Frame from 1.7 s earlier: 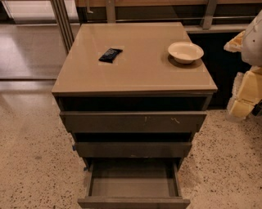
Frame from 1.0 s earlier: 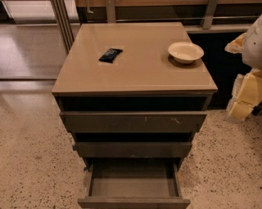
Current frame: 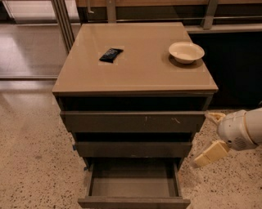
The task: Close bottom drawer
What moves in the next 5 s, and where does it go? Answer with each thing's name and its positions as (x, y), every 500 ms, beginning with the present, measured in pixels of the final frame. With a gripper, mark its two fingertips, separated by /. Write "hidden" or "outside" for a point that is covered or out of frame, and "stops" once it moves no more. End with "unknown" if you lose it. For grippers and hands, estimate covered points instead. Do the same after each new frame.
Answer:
robot gripper with yellow fingers: (193, 165)/(206, 115) (191, 151)/(199, 122) (189, 137)/(191, 130) (189, 138)/(190, 136) (183, 155)/(183, 152) (176, 171)/(177, 168) (172, 178)/(174, 176) (171, 182)/(173, 179) (170, 193)/(172, 191) (171, 197)/(172, 195) (170, 200)/(172, 198)

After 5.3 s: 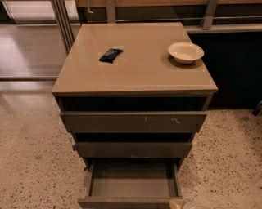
grey cabinet drawer: (134, 182) (134, 182) (134, 182) (134, 182) (134, 180) (134, 177) (133, 176) (134, 170) (133, 165) stops
robot gripper with yellow fingers: (170, 202)/(172, 200) (168, 205)/(170, 203) (166, 207)/(168, 205) (166, 205)/(168, 203) (166, 202)/(168, 201) (166, 200)/(167, 198) (163, 199)/(164, 197) (156, 193)/(157, 191) (152, 189)/(153, 187) (152, 184)/(154, 182) (152, 181)/(154, 179)

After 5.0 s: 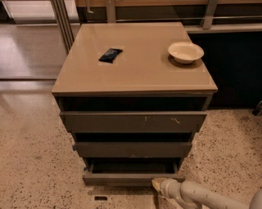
grey cabinet drawer: (133, 162) (133, 159) (133, 157) (133, 155) stops
robot gripper with yellow fingers: (152, 181)/(154, 179) (156, 177)/(158, 175) (157, 174)/(159, 172) (158, 172)/(160, 170) (159, 169)/(161, 168) (159, 169)/(161, 167) (159, 169)/(161, 167) (159, 168)/(162, 166) (160, 167)/(163, 166) (159, 169)/(166, 167) (157, 171)/(169, 168)

